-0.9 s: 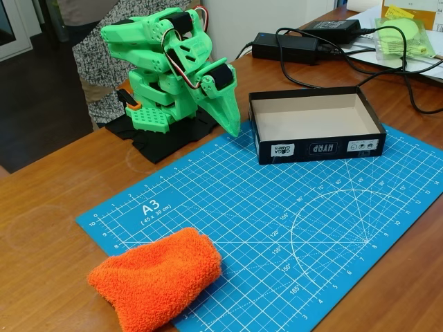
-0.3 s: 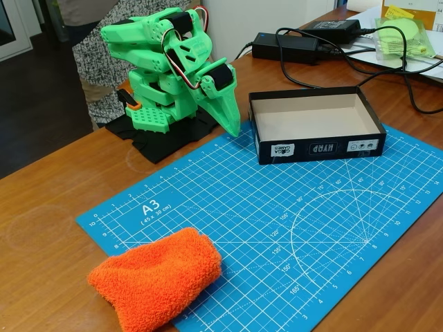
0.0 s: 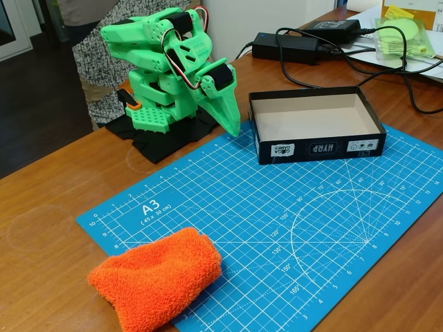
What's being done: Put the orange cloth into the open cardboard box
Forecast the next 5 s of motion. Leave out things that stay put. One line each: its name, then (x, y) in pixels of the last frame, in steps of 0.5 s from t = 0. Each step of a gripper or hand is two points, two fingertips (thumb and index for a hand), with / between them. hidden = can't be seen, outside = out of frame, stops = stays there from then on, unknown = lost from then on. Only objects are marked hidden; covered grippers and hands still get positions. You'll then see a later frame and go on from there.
orange fluffy cloth: (156, 277) (156, 277) (156, 277) (156, 277) (156, 277) (156, 277) (156, 277) (156, 277) (156, 277) (186, 205) (216, 134)
gripper: (237, 134)/(237, 134) (238, 134)/(238, 134) (237, 135)/(237, 135) (176, 155)/(177, 156) (122, 233)/(118, 263) (100, 258)/(98, 282) (118, 232)/(115, 261) (154, 214)/(154, 238) (131, 220)/(131, 238) (125, 258)/(124, 278) (158, 176)/(158, 176)

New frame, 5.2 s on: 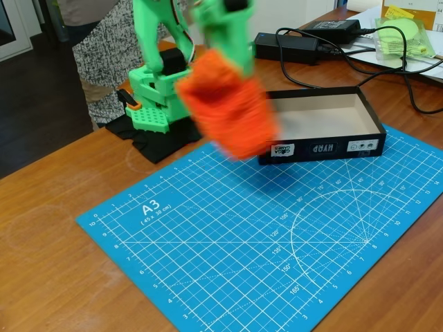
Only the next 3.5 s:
orange fluffy cloth: (228, 105) (335, 105) (331, 95) (309, 113) stops
human hand: outside (14, 213)/(3, 190) (15, 187)/(1, 124) outside outside outside outside outside
gripper: (247, 83)/(247, 83) (350, 71)/(350, 71) (338, 70)/(338, 70) (278, 42)/(291, 32) (220, 142)/(220, 142) stops

